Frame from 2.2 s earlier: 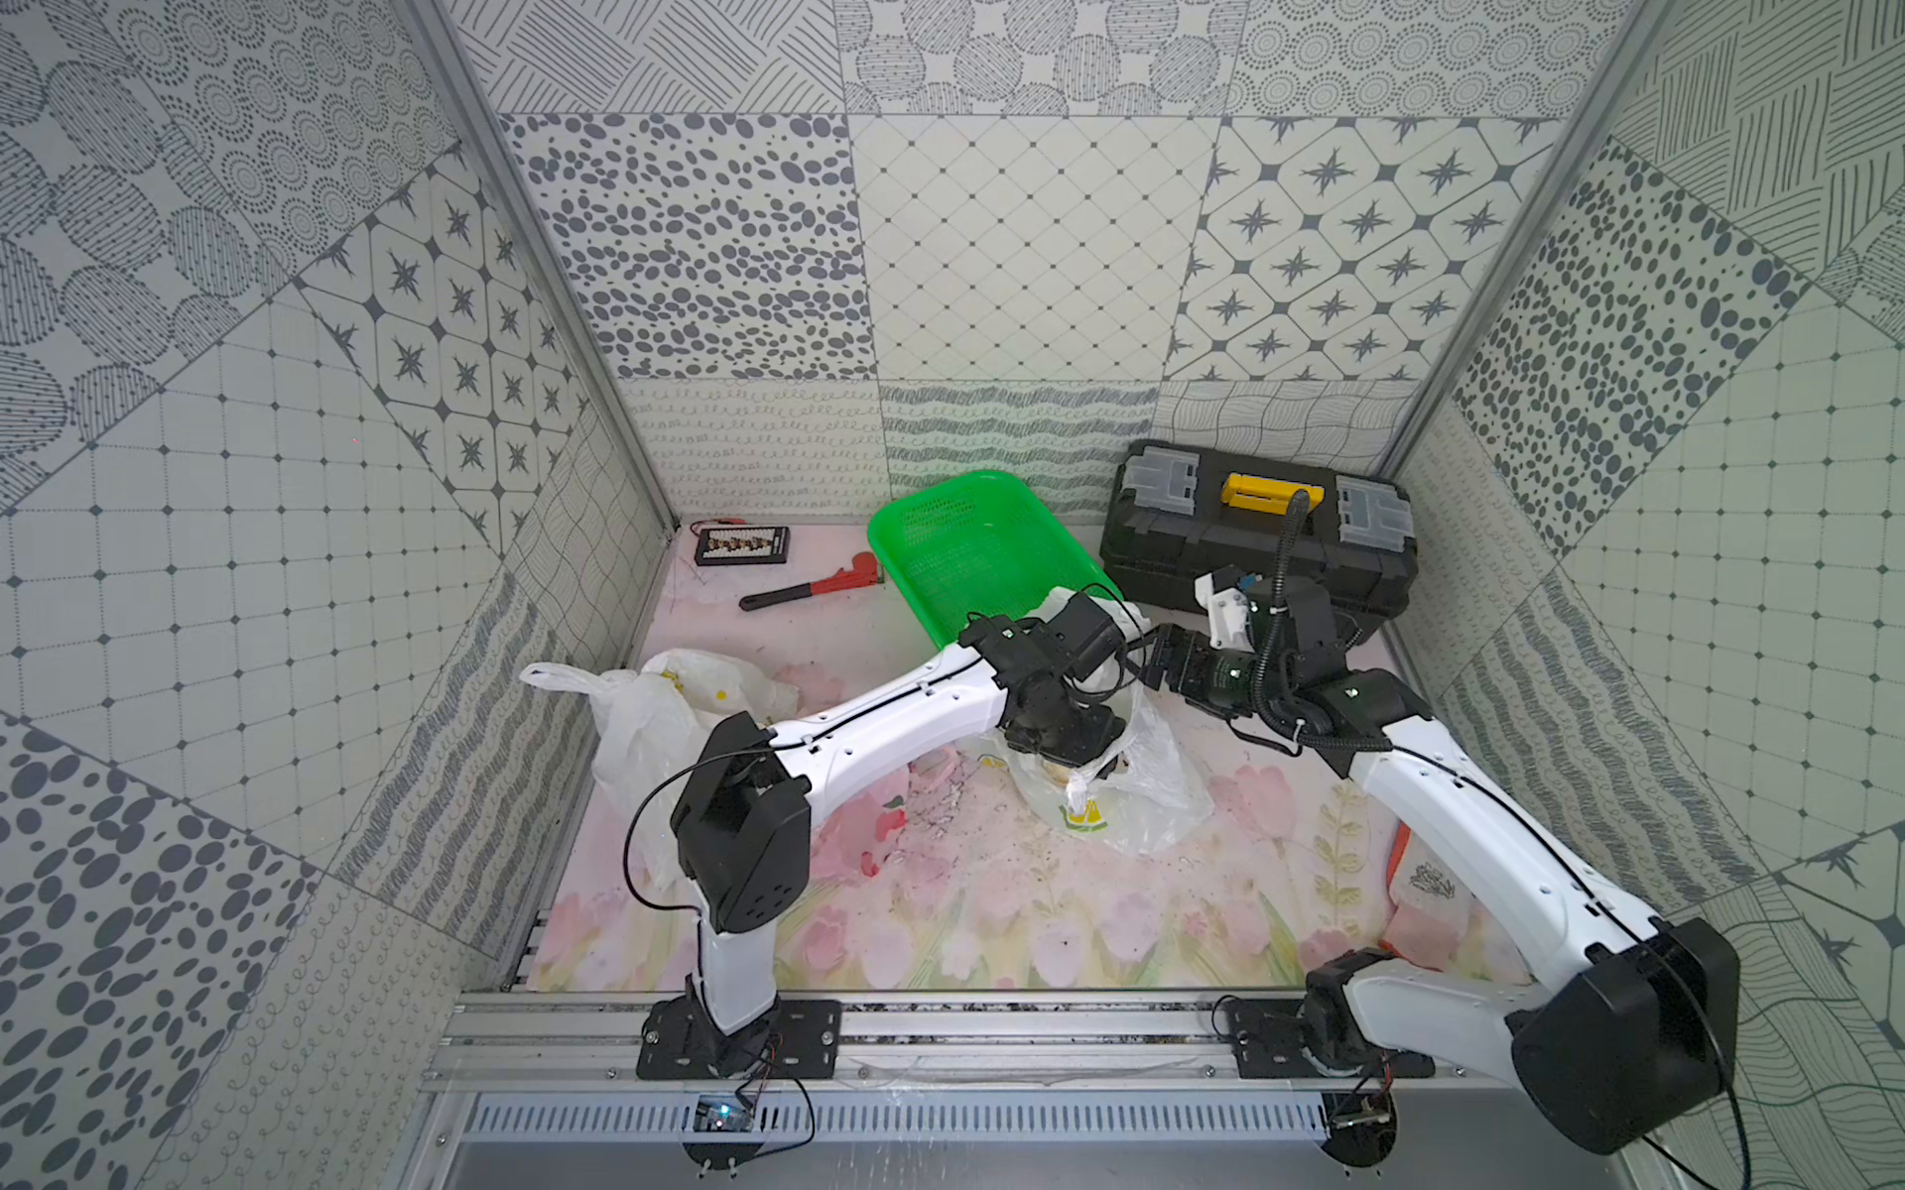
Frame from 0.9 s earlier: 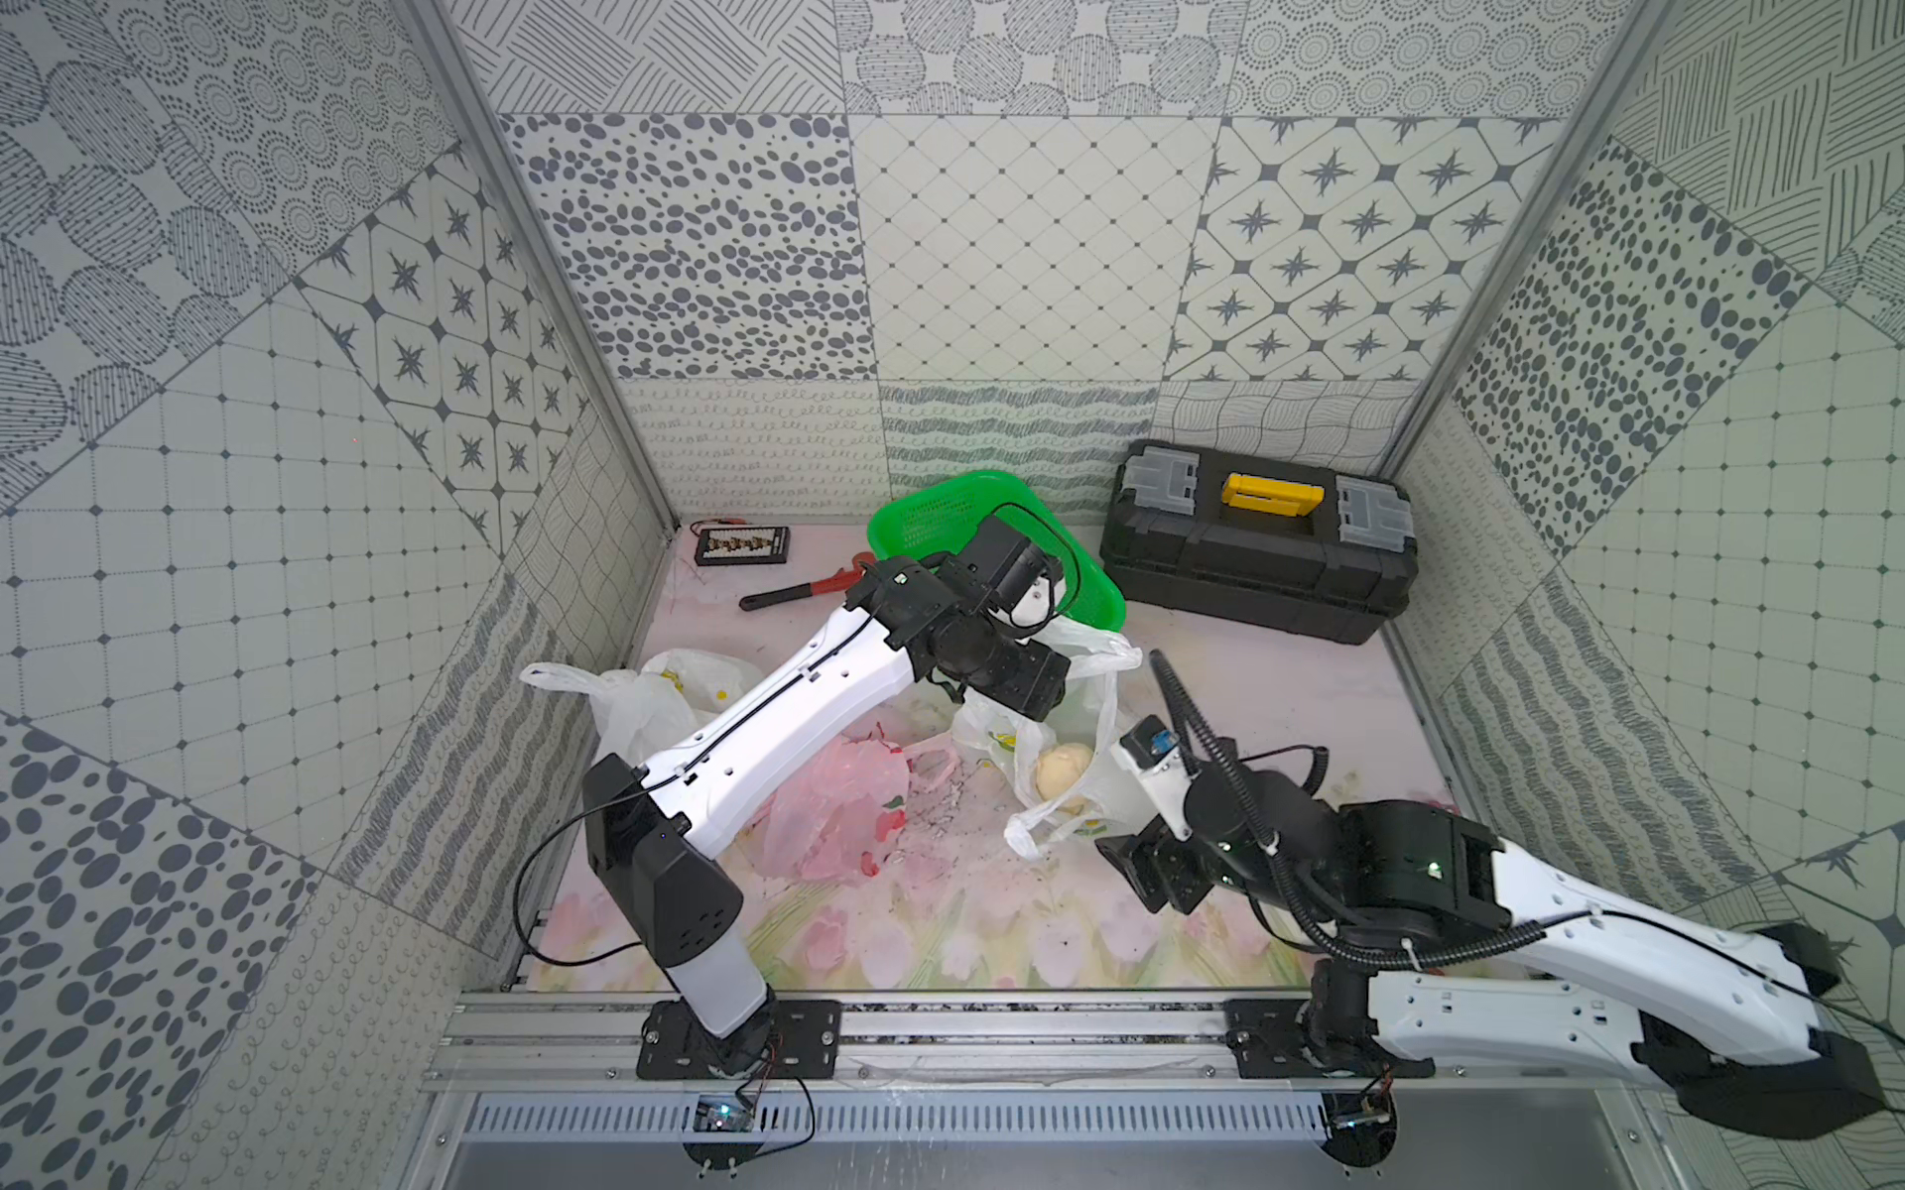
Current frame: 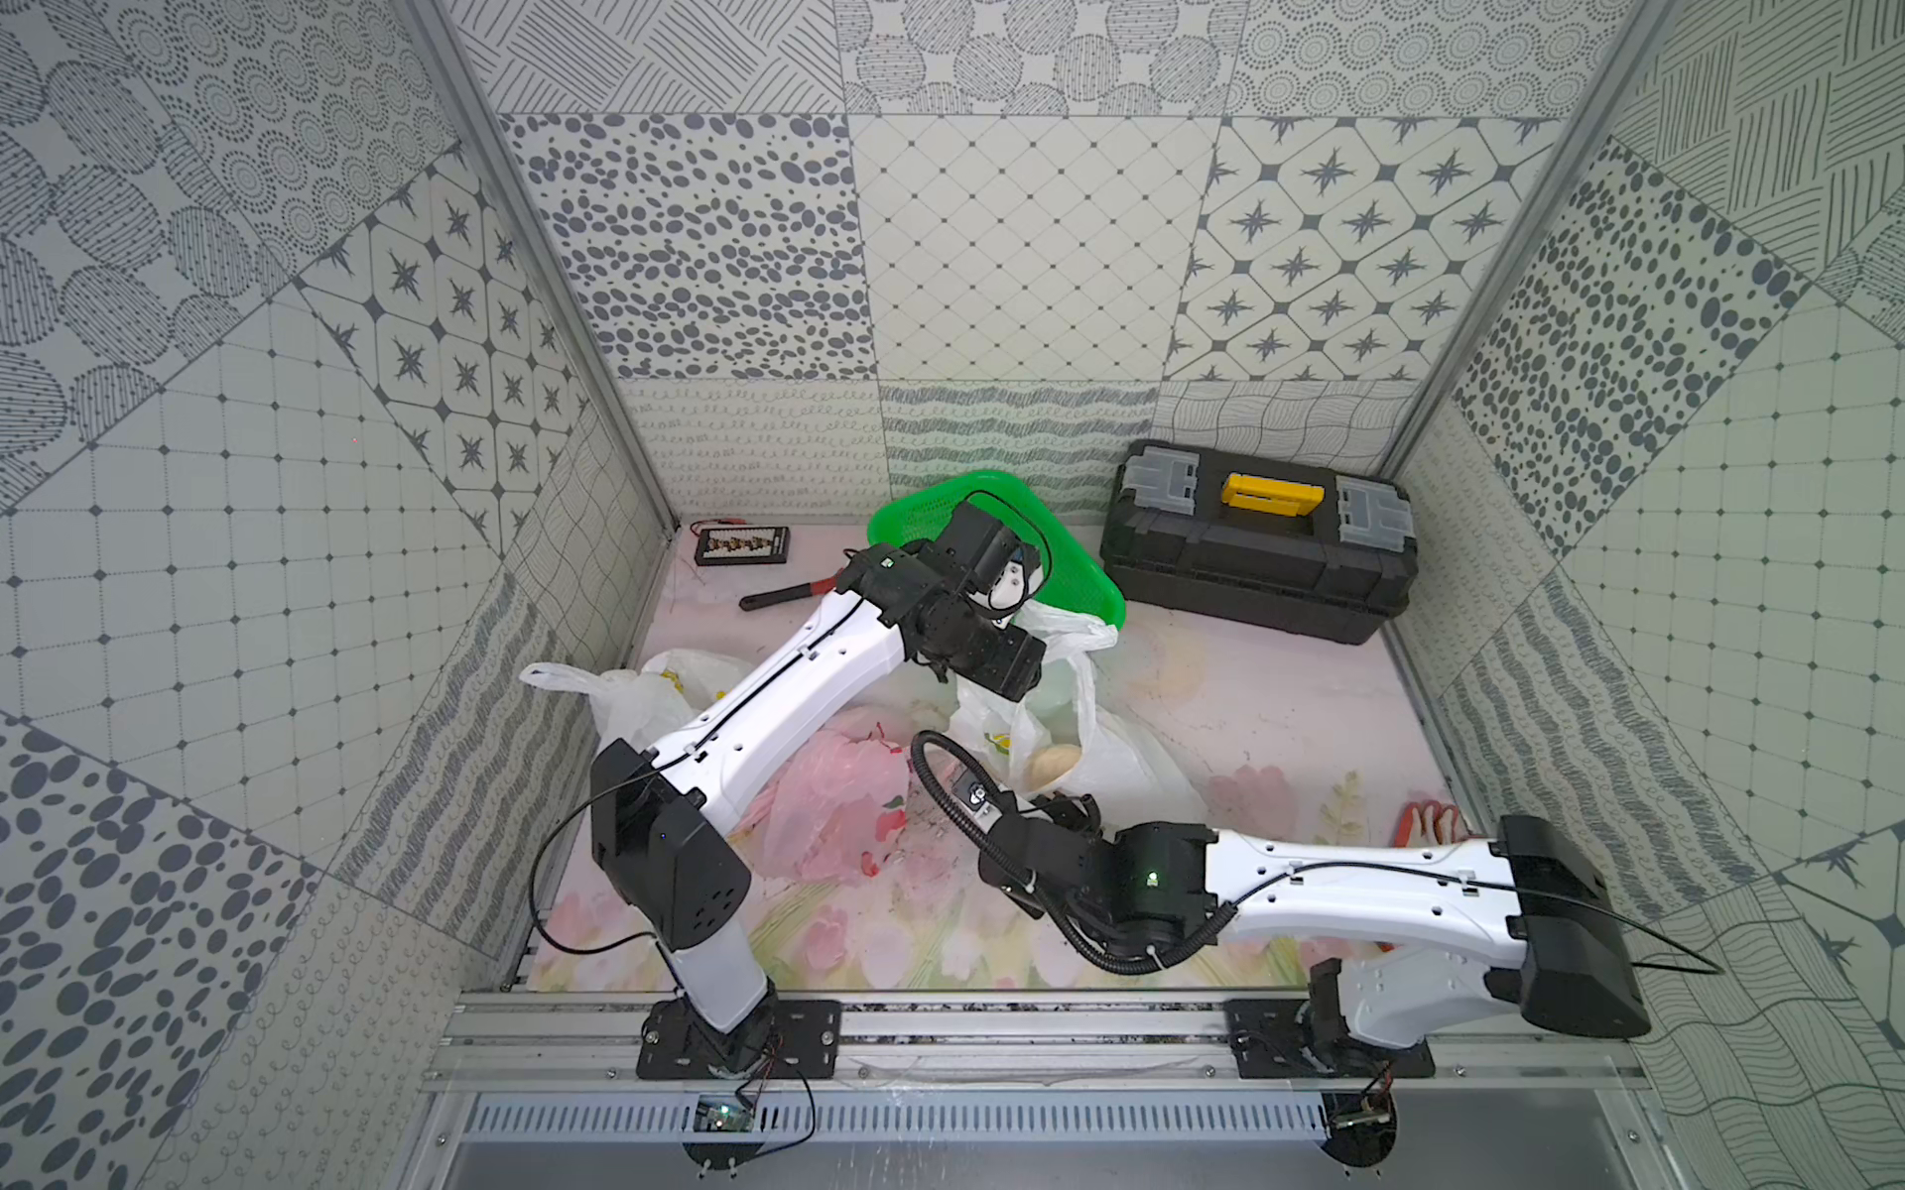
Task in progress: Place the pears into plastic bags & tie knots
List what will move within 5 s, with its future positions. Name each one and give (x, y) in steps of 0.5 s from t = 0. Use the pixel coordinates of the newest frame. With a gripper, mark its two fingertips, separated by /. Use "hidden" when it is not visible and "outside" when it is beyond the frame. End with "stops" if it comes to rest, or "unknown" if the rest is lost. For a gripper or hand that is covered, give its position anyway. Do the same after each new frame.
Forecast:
white plastic bag with lemon print: (1077, 747) (1069, 727) (1079, 717) (1086, 712) (1100, 711) (1111, 726) (1111, 731) stops
robot's left gripper: (983, 656)/(1036, 681) (943, 610)/(998, 626) (960, 610)/(1012, 634) (1025, 629)/(1027, 630) (1030, 674)/(1030, 674) (1029, 684)/(1029, 684) (1023, 665)/(1023, 665) (1035, 681)/(1035, 681) (1042, 690)/(1042, 690) (1005, 668)/(1048, 689) (983, 623)/(1031, 670)
robot's right gripper: (1001, 827)/(1011, 814) (1121, 677)/(1123, 677) (1125, 666)/(1127, 666) (1138, 656)/(1140, 656) (1192, 616)/(1198, 616) (1214, 635)/(1264, 642) (1105, 627)/(1157, 618) (1089, 573)/(1121, 595) (1080, 571)/(1103, 584) (1066, 552)/(1067, 553) (1033, 578)/(1034, 579)

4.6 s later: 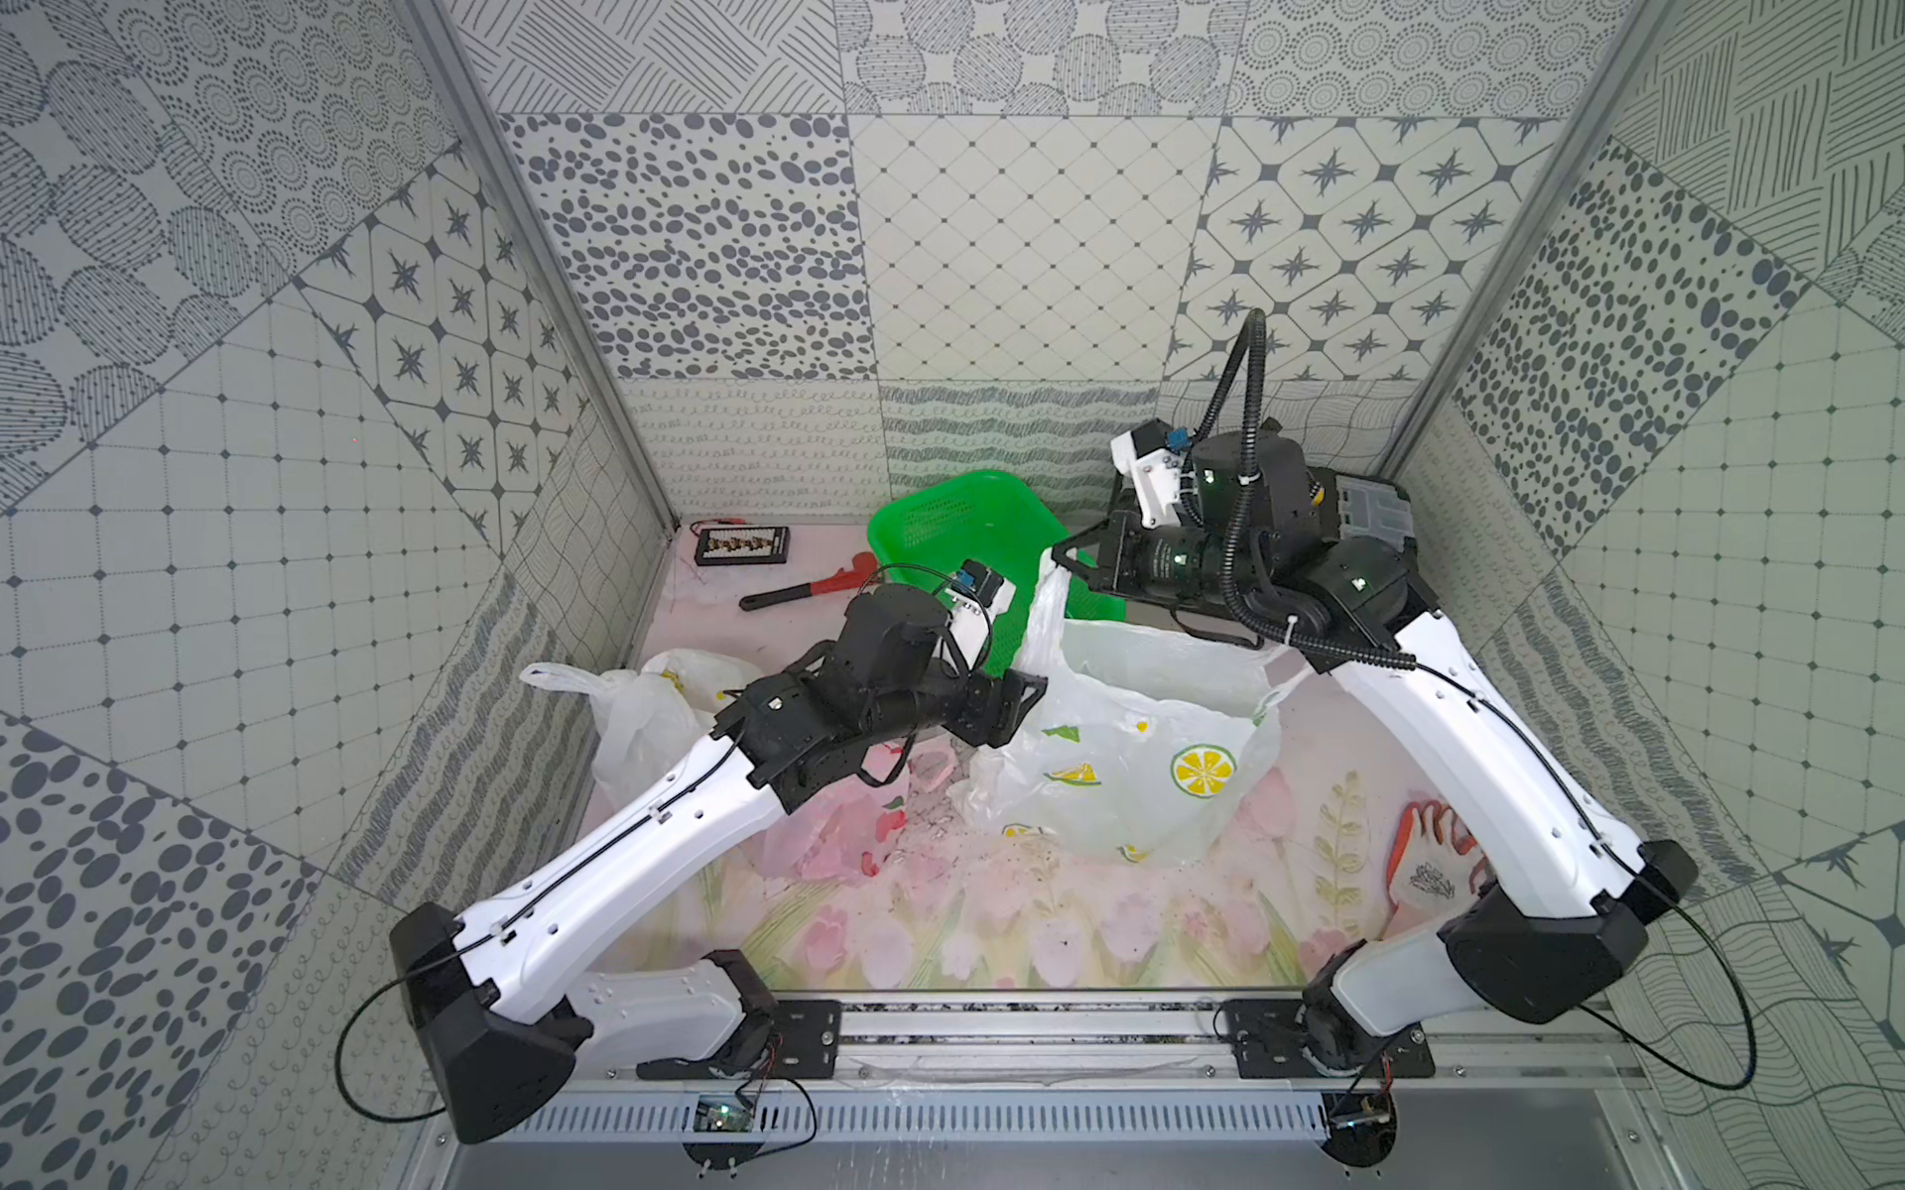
white plastic bag with lemon print: (1128, 735) (1110, 744) (1098, 744) (1096, 742) (1092, 741) (1082, 737) (1054, 724) (1036, 711) (1041, 716) (1045, 736) (1049, 759)
robot's left gripper: (990, 657)/(1042, 687) (999, 620)/(1043, 667) (1035, 610)/(1064, 651) (1029, 630)/(1056, 672) (1049, 638)/(1063, 656) (1041, 649)/(1041, 649) (971, 617)/(971, 617) (956, 622)/(956, 622) (963, 624)/(963, 624) (972, 628)/(973, 628) (1027, 654)/(1027, 654)
robot's right gripper: (1053, 552)/(1054, 553) (1031, 581)/(1032, 581) (1042, 576)/(1043, 576) (1033, 568)/(1034, 568) (1032, 572)/(1033, 572) (1029, 569)/(1036, 573) (1134, 631)/(1161, 632) (1155, 633)/(1191, 635) (1097, 589)/(1129, 577) (1094, 581)/(1095, 580) (1089, 667)/(1089, 666)

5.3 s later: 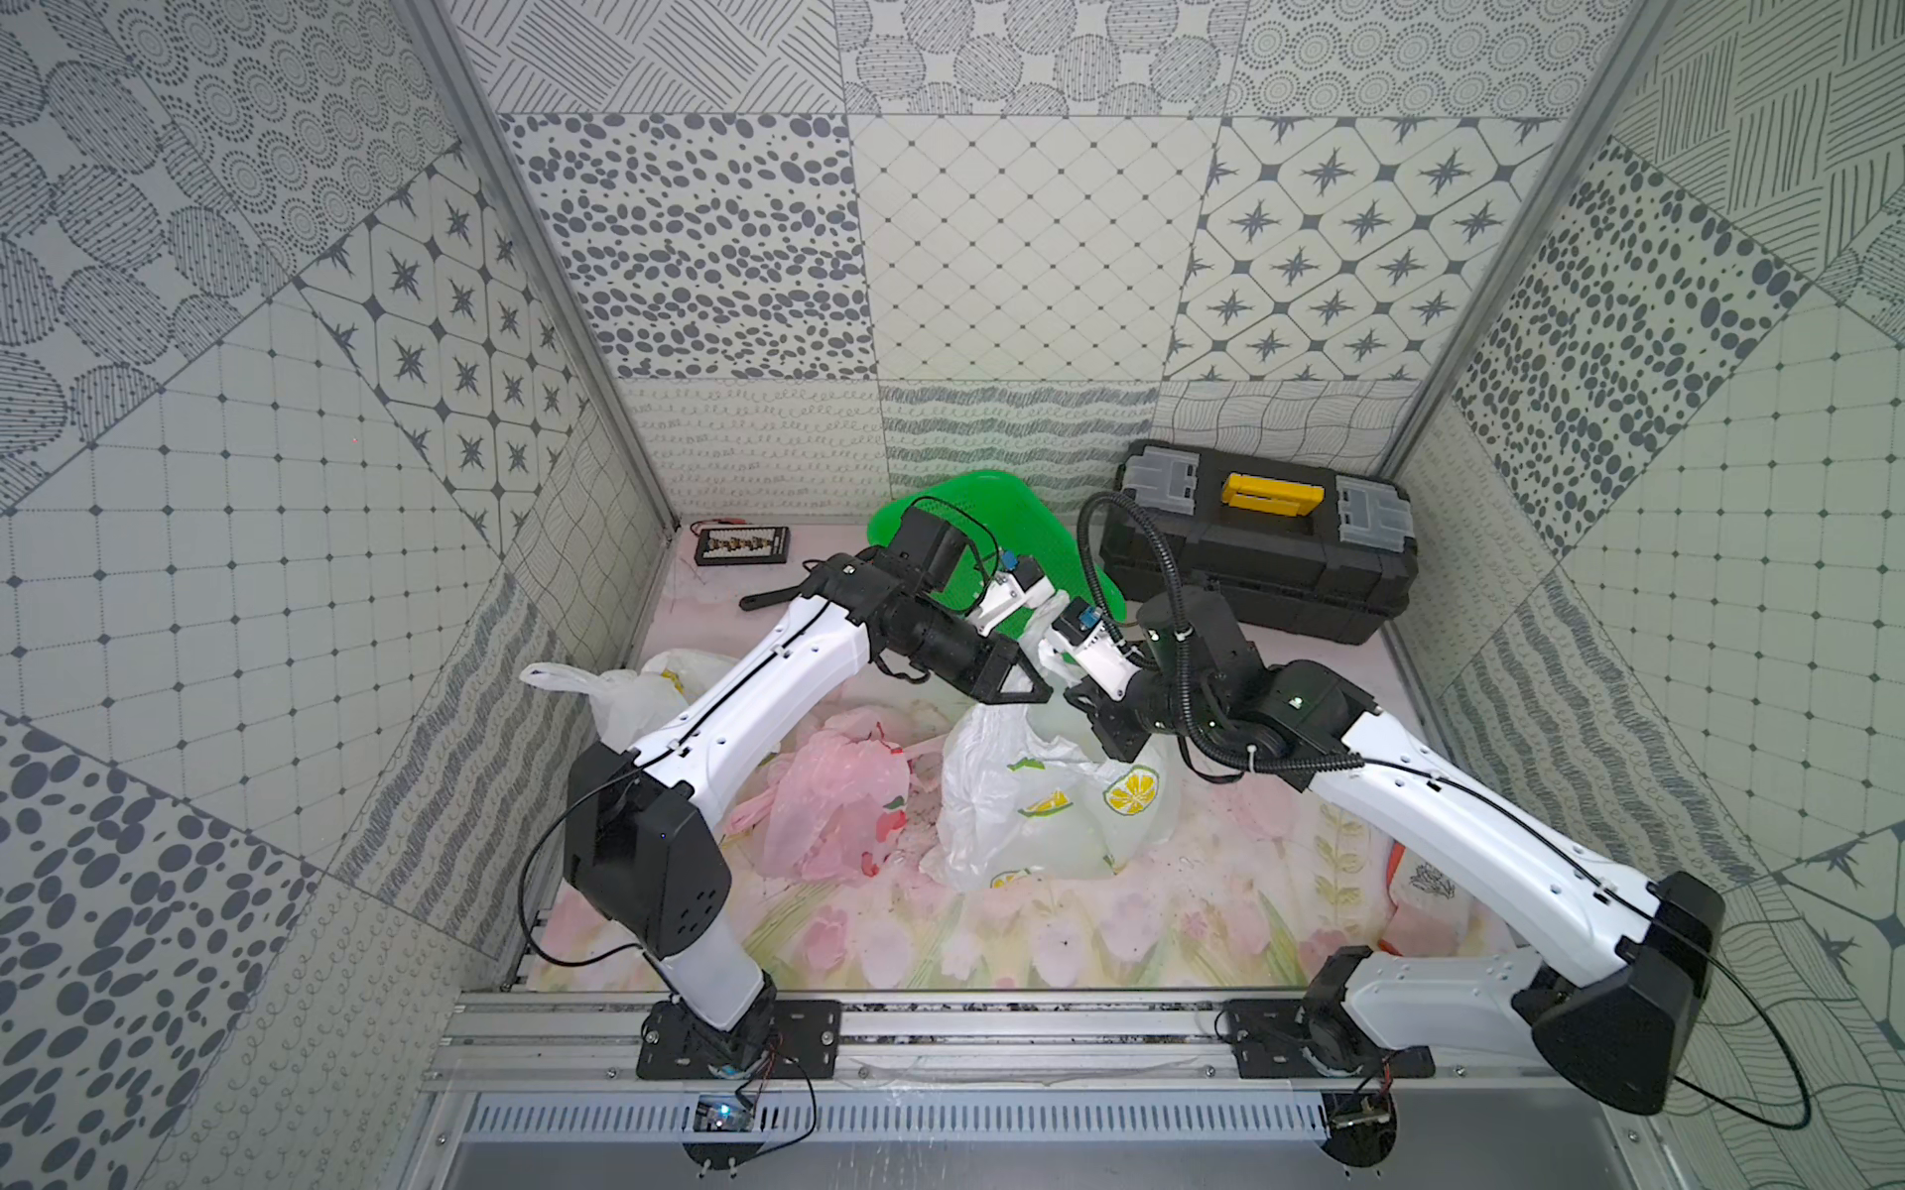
robot's right gripper: (1066, 698)/(1067, 697) (1053, 708)/(1053, 707) (1050, 713)/(1050, 712) (1048, 714)/(1052, 709) (1079, 699)/(1097, 680) (1070, 682)/(1071, 682) (1032, 703)/(1032, 702) (1042, 687)/(1057, 672) (1038, 620)/(1056, 628) (1035, 618)/(1036, 618) (1058, 613)/(1058, 613)

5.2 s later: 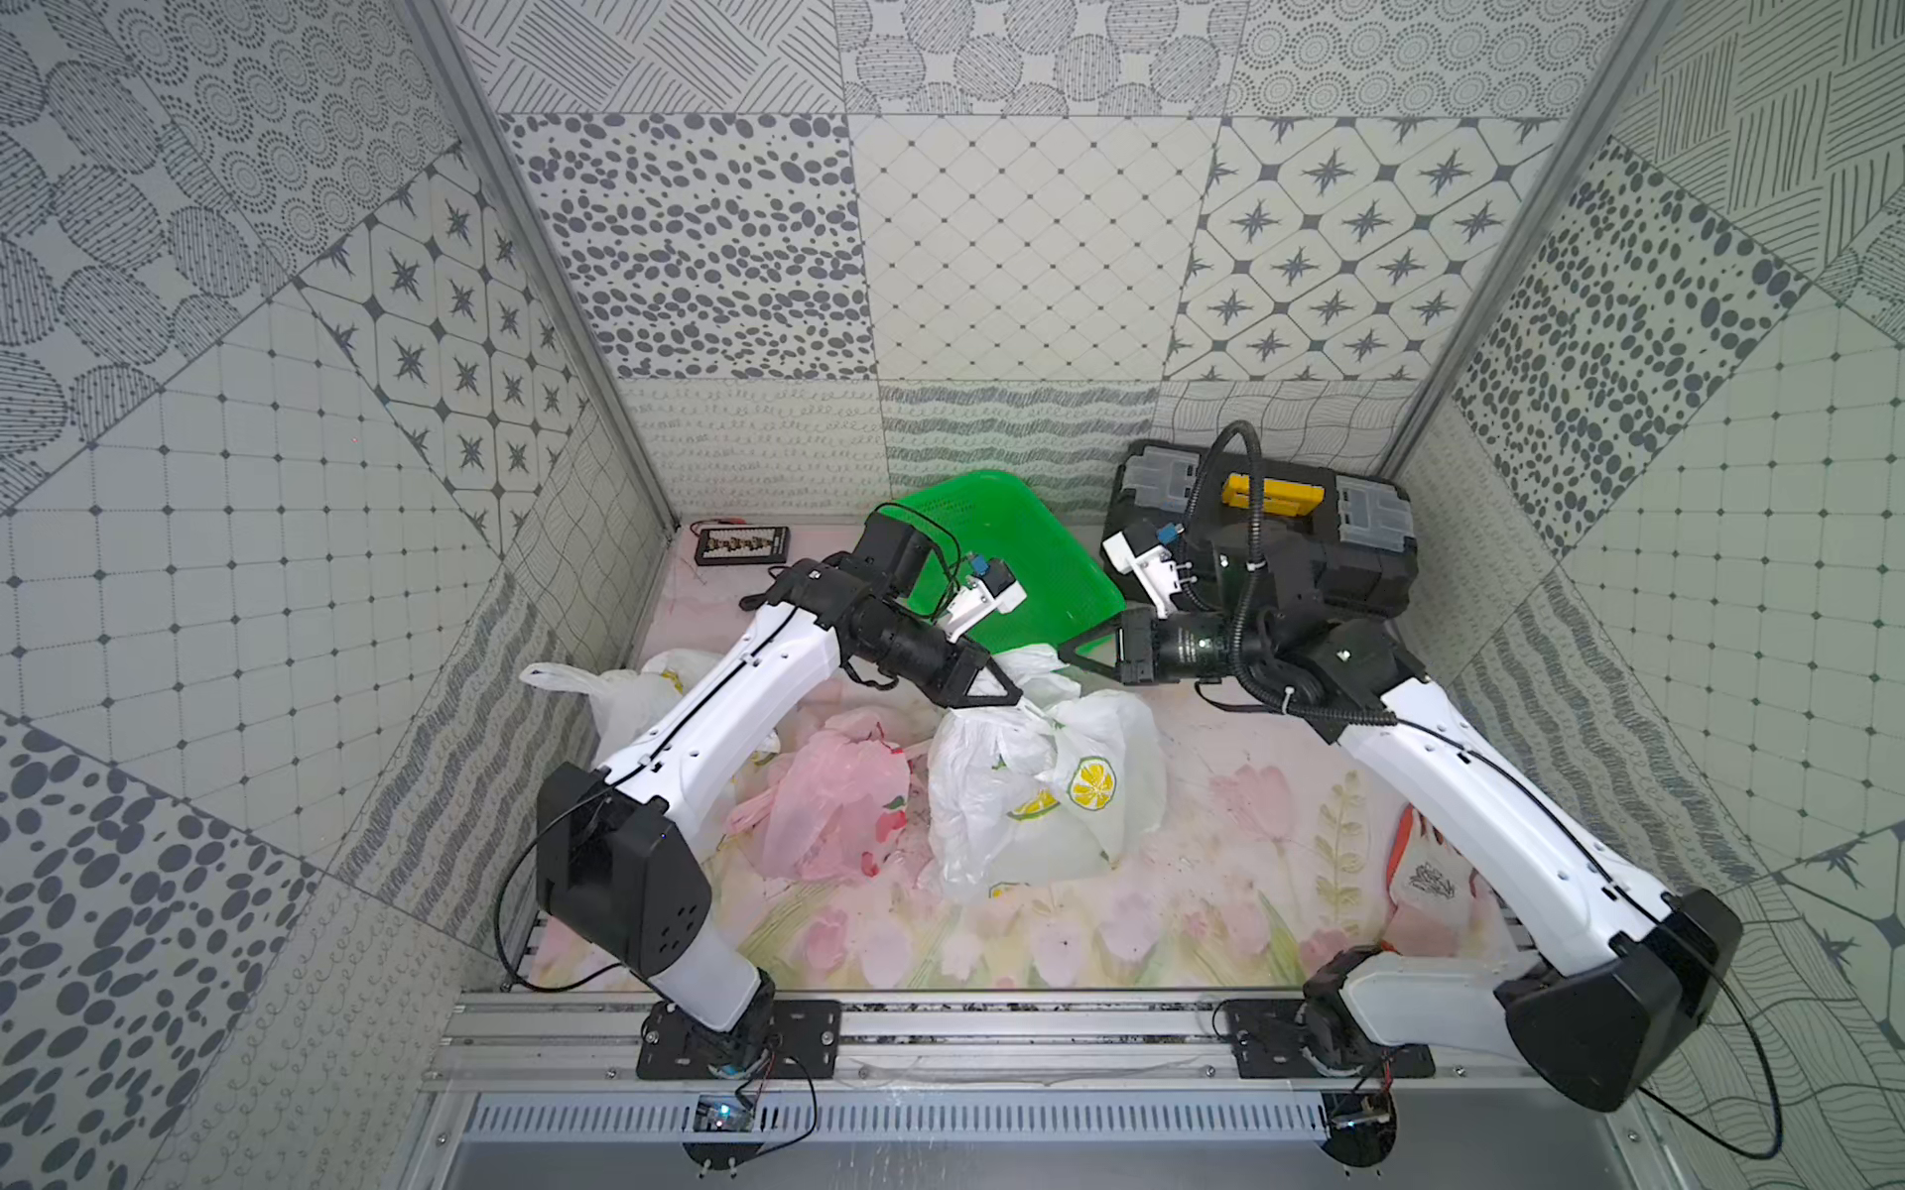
robot's left gripper: (1016, 699)/(1016, 699) (1015, 705)/(1015, 705) (1010, 710)/(1010, 710) (1002, 710)/(1002, 710) (996, 686)/(1006, 690) (976, 691)/(993, 698) (971, 718)/(977, 720) (980, 694)/(980, 694) (983, 694)/(984, 695) (985, 701)/(1003, 708) (994, 701)/(1010, 706)
robot's right gripper: (1058, 654)/(1058, 654) (993, 740)/(994, 739) (984, 748)/(985, 747) (972, 728)/(972, 727) (988, 711)/(989, 710) (994, 732)/(995, 732) (998, 732)/(998, 732) (988, 753)/(988, 752) (1017, 714)/(1018, 713) (1014, 716)/(1015, 716) (1001, 739)/(1002, 739)

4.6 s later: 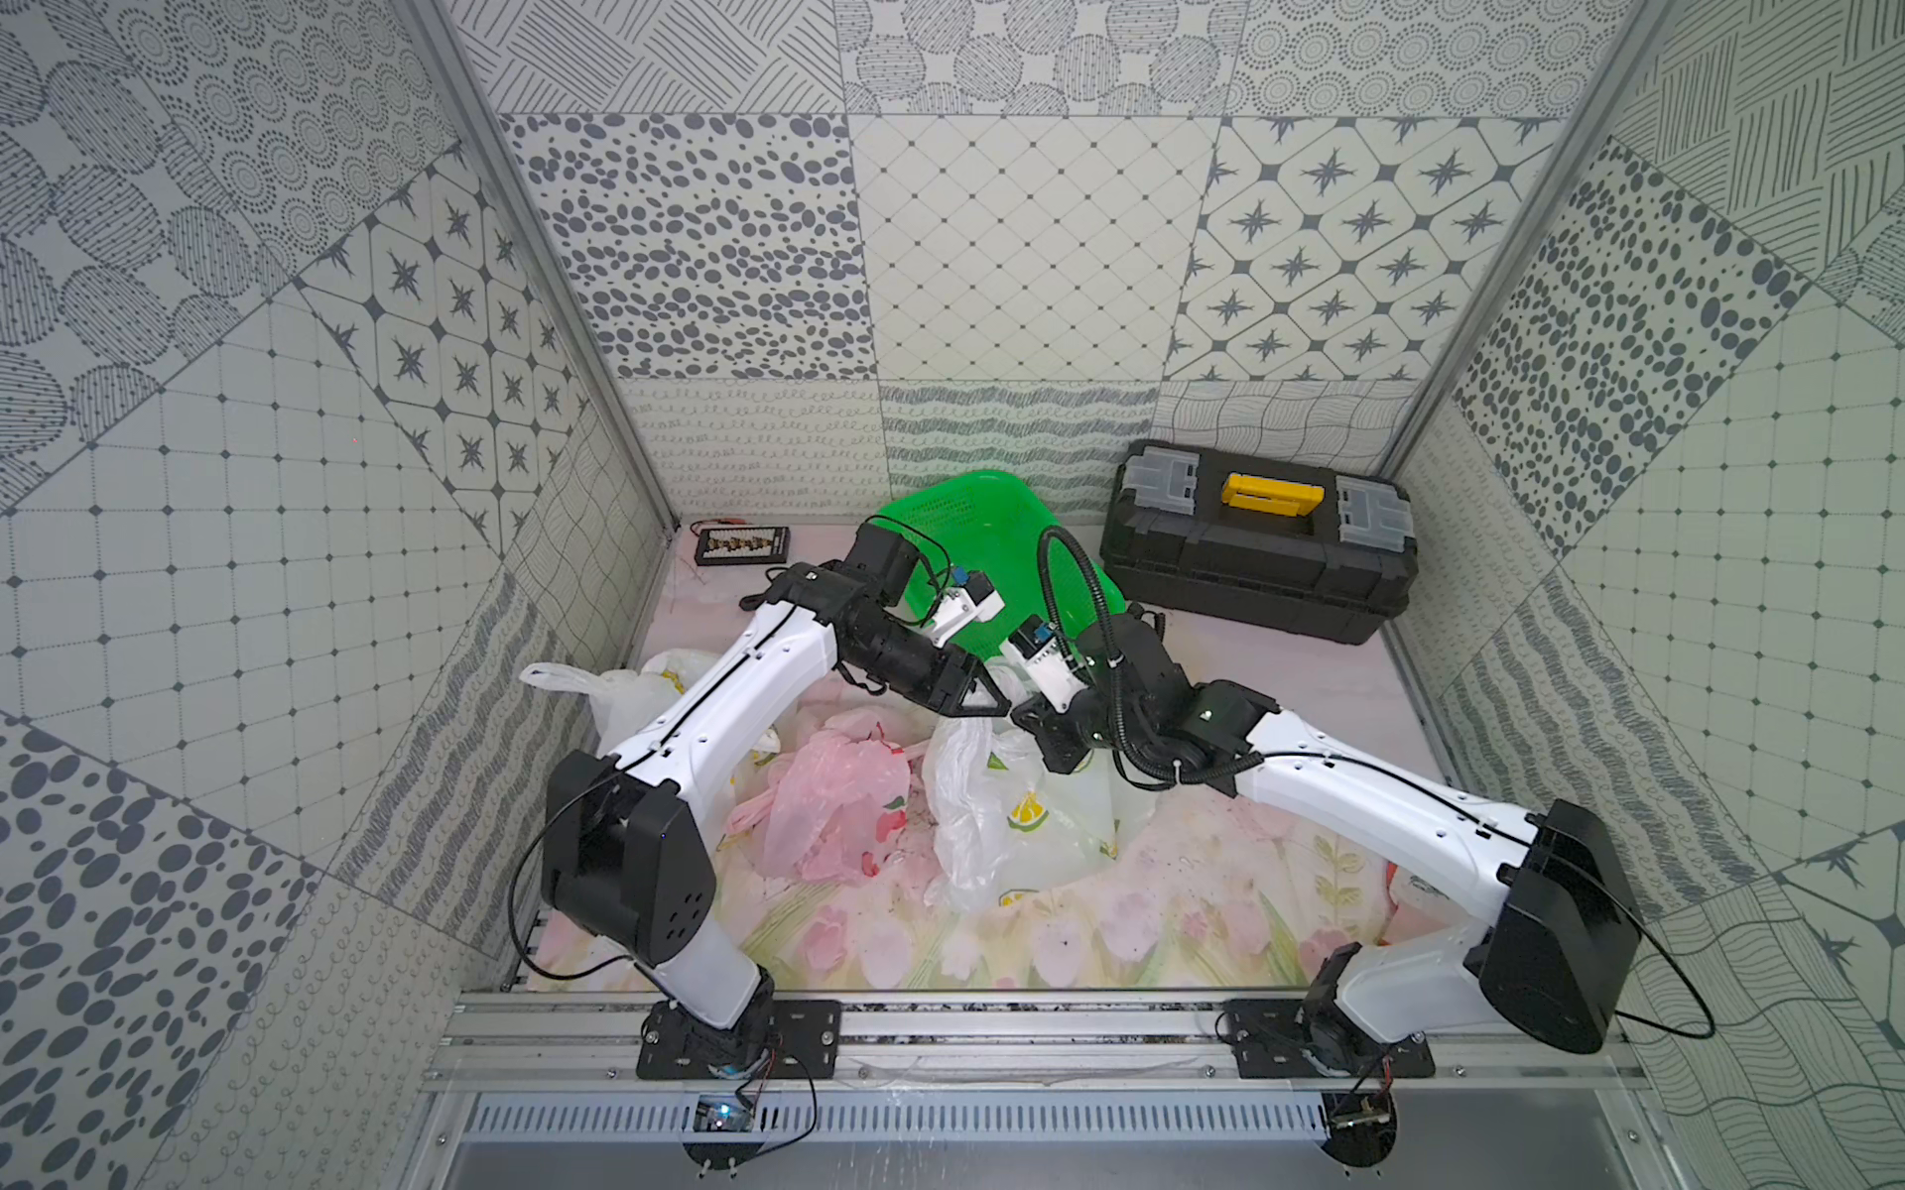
white plastic bag with lemon print: (1030, 788) (1030, 791) (1039, 785) (1041, 784) (1042, 782) (1041, 781) (1039, 777) (1046, 781) (1033, 763) (1037, 754) (1039, 738)
robot's left gripper: (988, 705)/(1006, 711) (997, 701)/(1012, 706) (1003, 703)/(1003, 703) (1003, 704)/(1003, 705) (1007, 706)/(1007, 706) (1007, 700)/(1007, 700) (965, 700)/(988, 711) (1040, 774)/(1055, 790) (979, 680)/(997, 695) (1031, 692)/(1050, 702) (1032, 697)/(1051, 710)
robot's right gripper: (1012, 719)/(1013, 718) (1001, 742)/(1002, 742) (1020, 730)/(1037, 712) (1042, 689)/(1065, 666) (1019, 724)/(1039, 696) (1019, 708)/(1020, 706) (1029, 687)/(1030, 685) (1035, 653)/(1036, 653) (1037, 648)/(1038, 647) (1044, 626)/(1045, 626) (1045, 618)/(1046, 617)

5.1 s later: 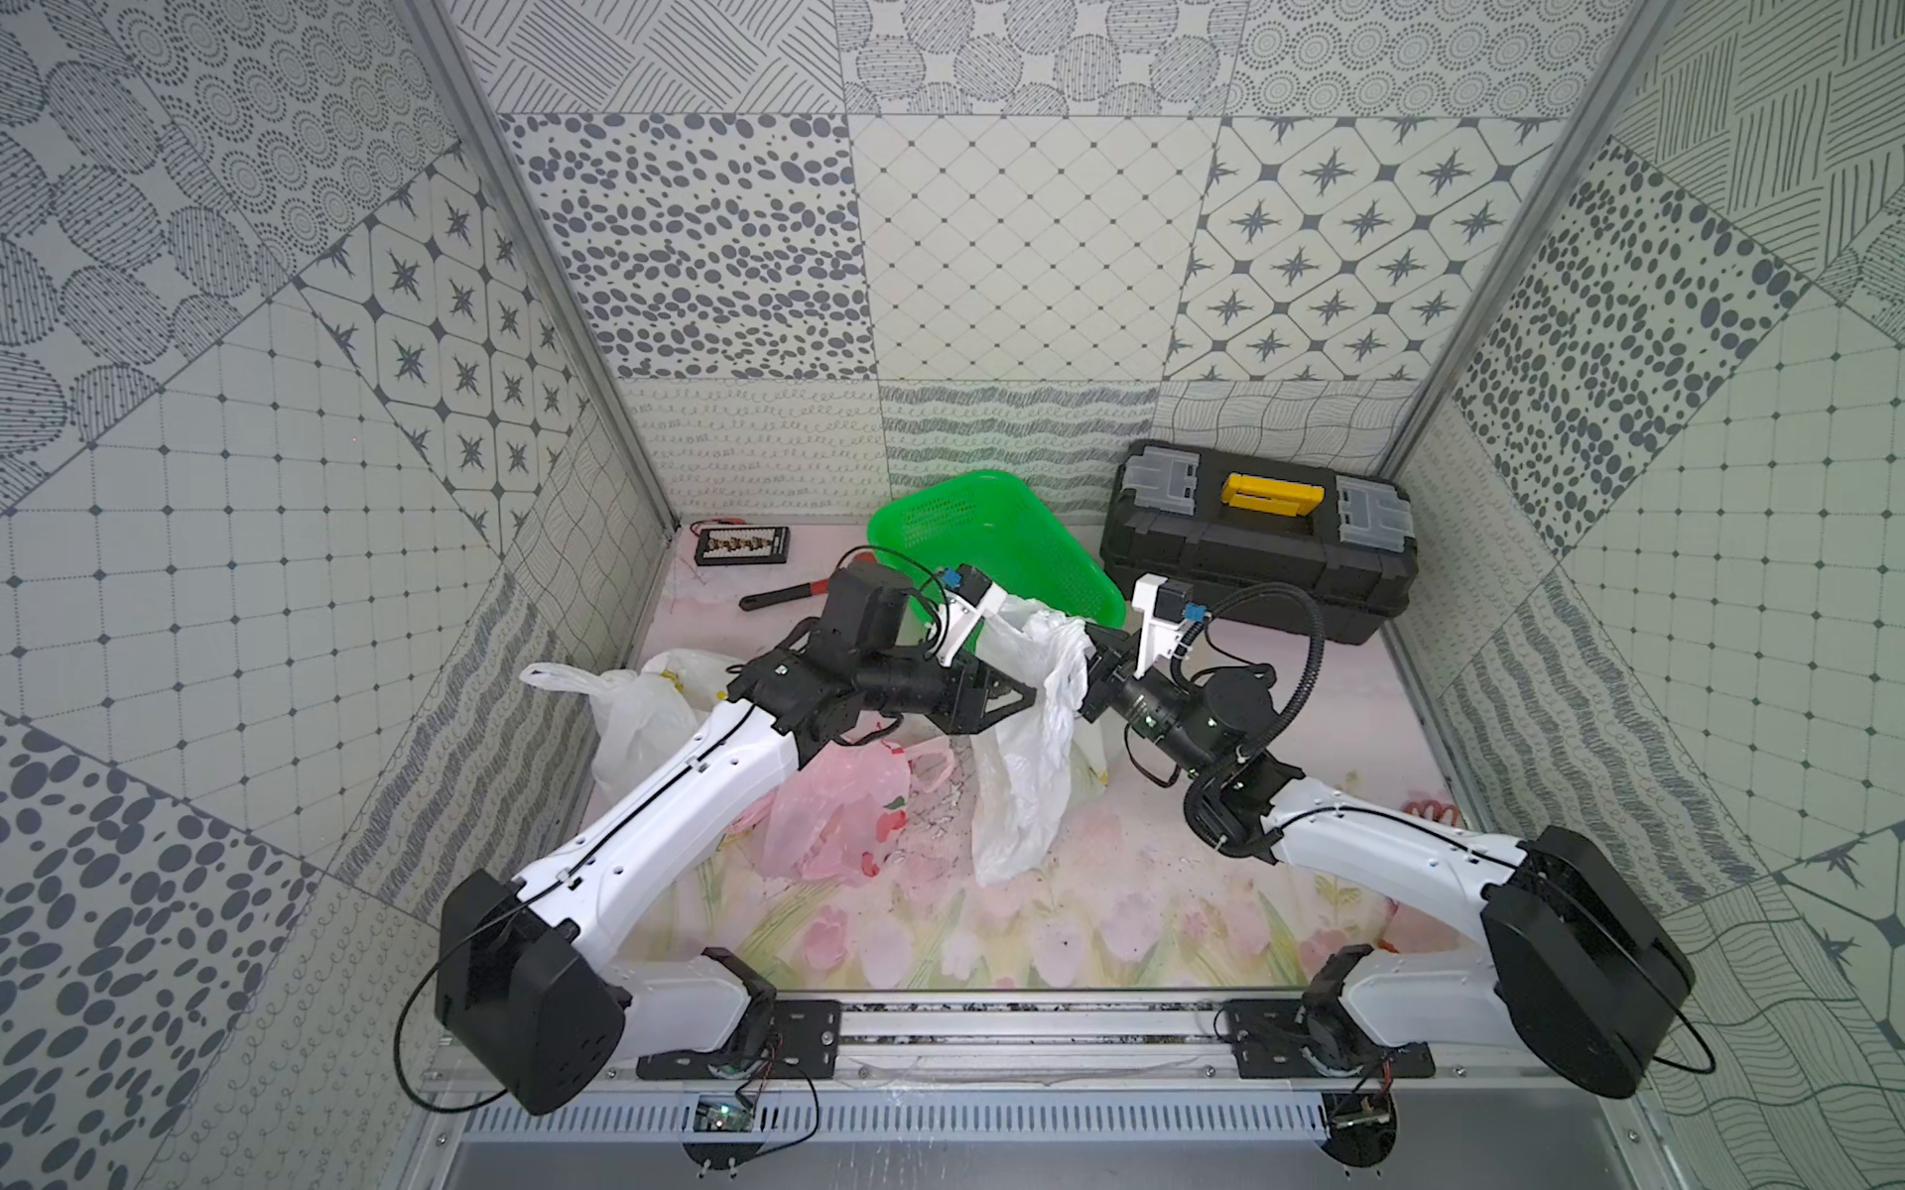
robot's left gripper: (1014, 686)/(1033, 699) (1003, 629)/(1021, 639) (1047, 675)/(1060, 683) (990, 660)/(997, 664) (1011, 645)/(1023, 650) (1030, 646)/(1037, 648) (1017, 644)/(1022, 646) (1014, 648)/(1014, 648) (1001, 652)/(1001, 652) stops
robot's right gripper: (1048, 620)/(1048, 620) (1049, 626)/(1050, 625) (1044, 628)/(1045, 628) (1044, 627)/(1044, 627) (1039, 633)/(1040, 632) (1037, 636)/(1037, 635) (1037, 636)/(1037, 635) (1035, 641)/(1036, 640) (1094, 685)/(1108, 683) (1041, 711)/(1069, 707) (1038, 696)/(1047, 695)

